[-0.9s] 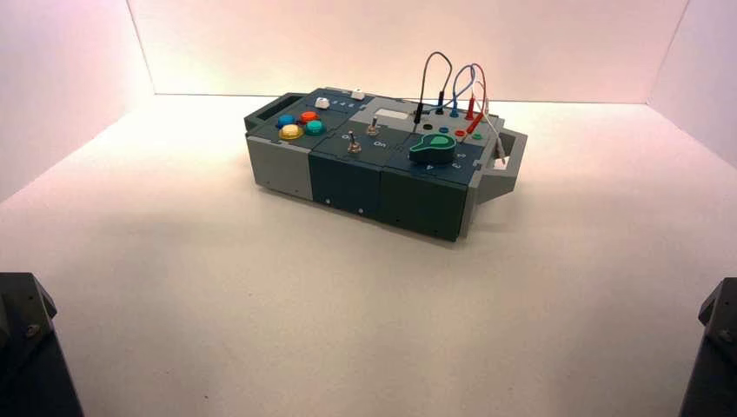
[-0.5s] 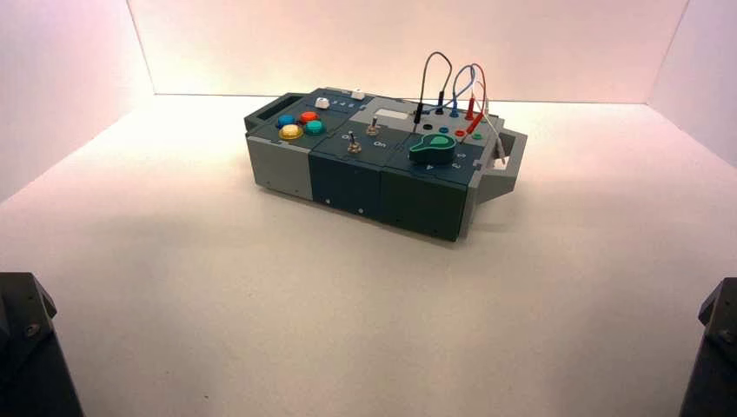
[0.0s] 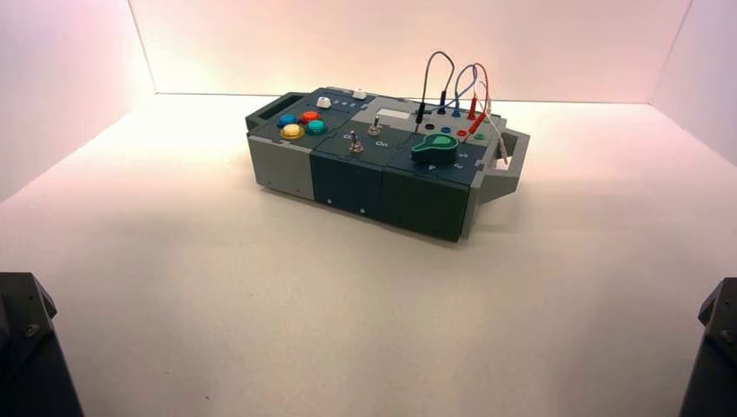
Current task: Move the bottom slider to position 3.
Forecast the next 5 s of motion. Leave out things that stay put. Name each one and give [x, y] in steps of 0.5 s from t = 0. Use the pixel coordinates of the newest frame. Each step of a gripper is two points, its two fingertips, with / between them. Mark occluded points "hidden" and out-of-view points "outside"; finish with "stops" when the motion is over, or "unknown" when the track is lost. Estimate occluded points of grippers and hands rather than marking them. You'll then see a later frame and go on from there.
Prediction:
robot's left gripper: outside outside outside [254, 28]/[254, 28] [277, 62]/[277, 62] [295, 82]/[295, 82] [313, 91]/[313, 91] [318, 94]/[318, 94] stops
robot's right gripper: outside outside outside [507, 13]/[565, 3] [499, 32]/[556, 21] stops

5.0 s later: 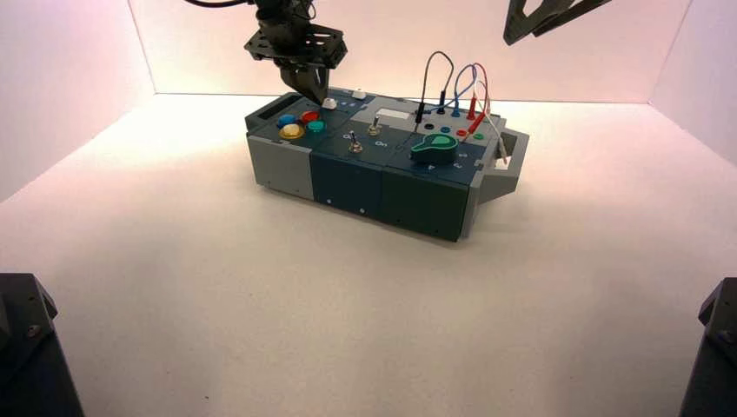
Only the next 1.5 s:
robot's left gripper: [323, 96]/[323, 96] [322, 97]/[323, 97] [323, 93]/[323, 93] [302, 36]/[302, 36]

